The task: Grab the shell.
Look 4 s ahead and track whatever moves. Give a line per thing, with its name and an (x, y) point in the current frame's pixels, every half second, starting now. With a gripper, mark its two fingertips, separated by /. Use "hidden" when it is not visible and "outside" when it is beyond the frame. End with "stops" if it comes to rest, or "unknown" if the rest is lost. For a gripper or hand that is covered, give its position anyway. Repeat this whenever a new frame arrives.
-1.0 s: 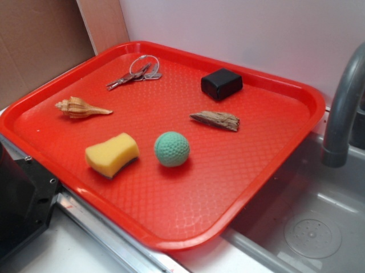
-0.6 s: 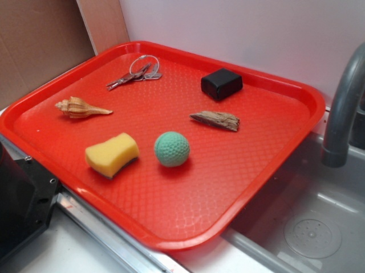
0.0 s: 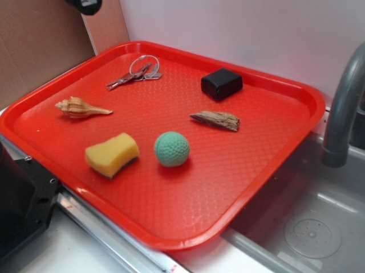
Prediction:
tan spiral seashell: (80, 108) (80, 108) (80, 108) (80, 108) (80, 108) (81, 107) (82, 106) (68, 68) (43, 6)
robot's right gripper: outside/(94, 9) (85, 51)/(75, 71) (87, 54)/(66, 74) (72, 40)/(60, 56) (78, 77)/(64, 94) (91, 102)/(80, 122) (91, 103)/(84, 120) (83, 84)/(81, 99) (48, 6)/(59, 7)

